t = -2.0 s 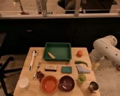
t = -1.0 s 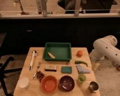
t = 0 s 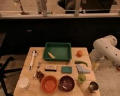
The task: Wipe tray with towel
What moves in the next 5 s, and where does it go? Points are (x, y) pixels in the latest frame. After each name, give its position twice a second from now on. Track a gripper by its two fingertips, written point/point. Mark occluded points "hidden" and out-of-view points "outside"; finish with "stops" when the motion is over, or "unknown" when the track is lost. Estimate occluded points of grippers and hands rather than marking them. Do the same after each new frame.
robot's right gripper: (93, 70)/(89, 56) (93, 70)/(89, 56) (92, 70)/(89, 56) (92, 69)/(89, 57) (92, 70)/(90, 58) (90, 71)/(88, 59) (90, 71)/(88, 59) (88, 73)/(86, 62) (89, 75)/(87, 64) (88, 76)/(87, 65) (88, 76)/(86, 66)

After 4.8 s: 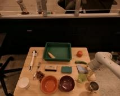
grey-blue towel: (83, 69) (82, 69) (82, 69) (82, 68) (77, 64) (72, 61) (68, 57) (68, 57) (66, 55) (64, 51) (62, 49)
robot's right gripper: (88, 76)/(86, 65) (87, 74)/(85, 68) (86, 71)/(85, 71) (85, 70)/(85, 69) (84, 66)/(84, 65) (77, 62)/(77, 62) (73, 58)/(72, 57) (72, 57)/(72, 57) (72, 56)/(72, 55) (69, 52)/(68, 51) (67, 50)/(67, 49)

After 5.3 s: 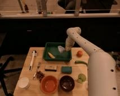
grey-blue towel: (62, 49) (61, 52) (61, 54) (61, 54) (62, 54) (62, 54) (62, 54) (62, 52) (61, 52) (61, 52) (63, 53)
robot's right gripper: (66, 50)/(66, 50) (65, 52)/(65, 52) (64, 54)/(64, 54) (65, 55)/(64, 54) (65, 54)/(65, 53) (63, 54)/(63, 53) (65, 55)/(65, 55) (66, 54)/(66, 53) (65, 53)/(65, 53) (64, 54)/(64, 54) (67, 54)/(67, 53)

